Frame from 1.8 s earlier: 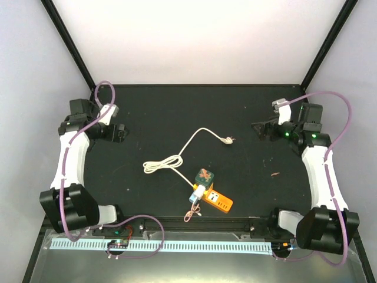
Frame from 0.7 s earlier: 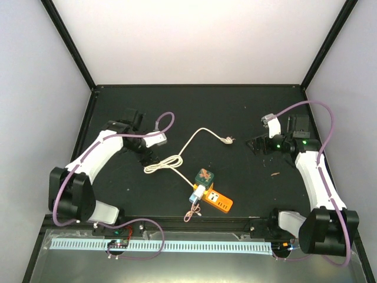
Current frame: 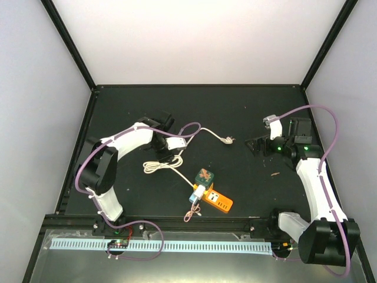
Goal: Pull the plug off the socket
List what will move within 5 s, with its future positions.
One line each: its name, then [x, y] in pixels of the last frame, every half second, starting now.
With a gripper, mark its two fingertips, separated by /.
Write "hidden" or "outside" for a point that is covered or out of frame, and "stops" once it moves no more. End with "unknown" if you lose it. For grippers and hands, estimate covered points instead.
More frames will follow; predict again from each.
orange power strip: [214, 199] [214, 198] [212, 196] [207, 188] [205, 178] [204, 168] stops
dark green cube adapter: [204, 177] [204, 177] [205, 173] [205, 165] [205, 155] [205, 146] stops
white charger with pink cable: [199, 191] [199, 191] [197, 185] [194, 173] [193, 162] [193, 150] stops
bundled white power cord: [176, 156] [180, 151] [187, 144] [195, 133] [199, 126] [203, 119] stops
left gripper: [173, 162]/[176, 156] [178, 154]/[182, 150] [187, 143]/[189, 139] [195, 130]/[198, 127] [200, 122]/[202, 119] [203, 115]/[206, 112] [199, 114]/[203, 109] [181, 126]/[185, 121] [171, 145]/[175, 140] [169, 151]/[173, 147] [168, 154]/[173, 150]
right gripper: [246, 144]/[244, 141] [246, 144]/[245, 141] [247, 143]/[246, 140] [246, 143]/[245, 141] [245, 144]/[244, 141] [244, 146]/[242, 142] [240, 141]/[243, 132] [231, 132]/[235, 112] [217, 141]/[219, 122] [210, 149]/[212, 133] [206, 153]/[208, 139]

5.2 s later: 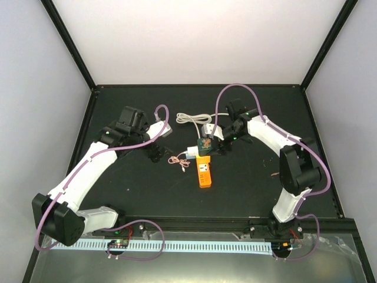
orange power strip: [204, 168] [201, 173] [198, 179] [196, 179] [196, 180] [196, 180] [194, 181] [190, 182] stops
dark green cube adapter: [205, 146] [203, 150] [200, 156] [198, 157] [197, 159] [197, 159] [196, 159] [192, 160] stops
white charger with pink cable: [193, 151] [191, 154] [188, 160] [186, 161] [185, 162] [185, 162] [183, 163] [179, 164] [176, 165] [159, 166] [144, 156]
left gripper: [168, 154]/[173, 150] [167, 166]/[170, 159] [176, 168]/[177, 158] [184, 167]/[184, 157] [186, 167]/[186, 158] [186, 167]/[186, 158] [183, 167]/[183, 158] [180, 169]/[179, 160] [176, 169]/[176, 161] [159, 170]/[159, 162] [143, 160]/[141, 153]
right gripper: [206, 154]/[207, 140] [203, 157]/[204, 144] [200, 163]/[202, 150] [198, 164]/[200, 151] [197, 166]/[199, 153] [196, 166]/[199, 153] [194, 166]/[197, 153] [190, 167]/[193, 154] stops

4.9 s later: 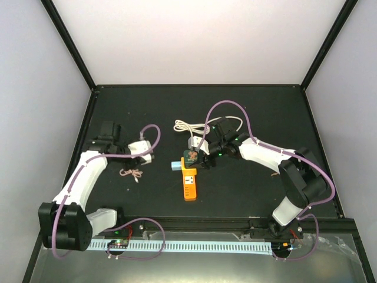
white charger with pink cable: [146, 159] [131, 142] [126, 137] [123, 132] [120, 132] [117, 132] hidden hidden [117, 131] stops
left gripper: [145, 163]/[143, 155] [131, 146]/[128, 139] [127, 139]/[123, 134] [123, 133]/[120, 127] [120, 134]/[118, 128] [123, 137]/[122, 131] [137, 144]/[139, 140] [160, 159]/[161, 154] [178, 164]/[178, 155] [186, 168]/[186, 154] [189, 168]/[190, 154]
right gripper: [189, 166]/[191, 153] [189, 166]/[191, 153] [189, 166]/[191, 153] [189, 166]/[191, 153] [189, 166]/[191, 153] [189, 166]/[191, 153] [189, 166]/[191, 153] [189, 166]/[191, 153] [191, 172]/[193, 155] [191, 176]/[193, 159] [190, 176]/[193, 161]

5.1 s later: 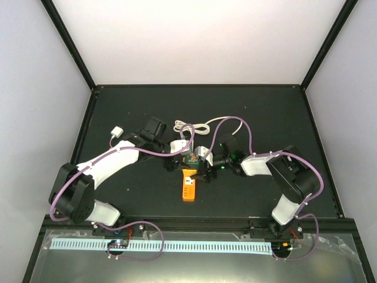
dark green cube adapter: [192, 160] [193, 161] [193, 161] [193, 161] [193, 161] [191, 162] [190, 162] [187, 162] [185, 161] stops
left gripper: [190, 167]/[191, 154] [191, 167]/[192, 156] [191, 167]/[192, 156] [191, 167]/[192, 156] [191, 167]/[192, 156] [190, 168]/[191, 156] [189, 168]/[189, 156] [186, 168]/[187, 156] [184, 168]/[184, 156] stops
right gripper: [190, 176]/[193, 162] [190, 175]/[192, 162] [190, 175]/[192, 162] [190, 175]/[192, 162] [189, 174]/[191, 162] [189, 174]/[191, 162] [187, 174]/[189, 162] [184, 174]/[187, 162] stops

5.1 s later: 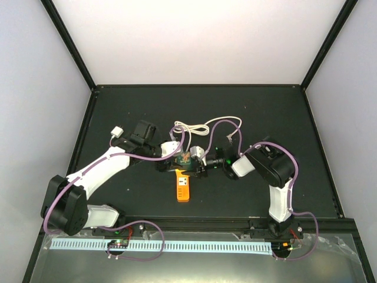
dark green cube adapter: [183, 160] [185, 161] [184, 161] [183, 160] [181, 160] [180, 160] [179, 159] [178, 160] [177, 158] [177, 152] [164, 136]
left gripper: [182, 166]/[183, 155] [183, 167]/[184, 156] [183, 167]/[183, 155] [182, 166]/[182, 155] [180, 166]/[181, 155] [179, 166]/[179, 154] [178, 165]/[178, 154] [177, 166]/[177, 154] [176, 164]/[176, 152] [175, 159]/[175, 147] [162, 143]/[164, 132]

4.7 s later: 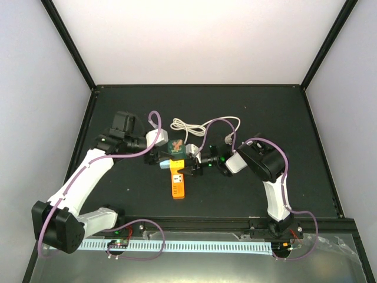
dark green cube adapter: [177, 149] [158, 129] [145, 121] [134, 120] [128, 124] [125, 128] [129, 133] [133, 135] [136, 135] stops
left gripper: [174, 157]/[174, 145] [156, 136]/[159, 125] [142, 127]/[148, 118] [130, 124]/[139, 117] [124, 125]/[134, 123] [121, 127]/[130, 129] [125, 131]/[134, 134] [130, 131]/[140, 136] [132, 130]/[142, 137] [139, 132]/[148, 133] [146, 134]/[155, 128]
right gripper: [177, 172]/[180, 159] [179, 174]/[182, 159] [181, 176]/[184, 160] [181, 168]/[184, 152] [187, 164]/[189, 154] [192, 162]/[194, 157] [194, 162]/[196, 160] [195, 163]/[196, 161] [195, 164]/[196, 161] [194, 164]/[193, 161] [192, 164]/[189, 160]

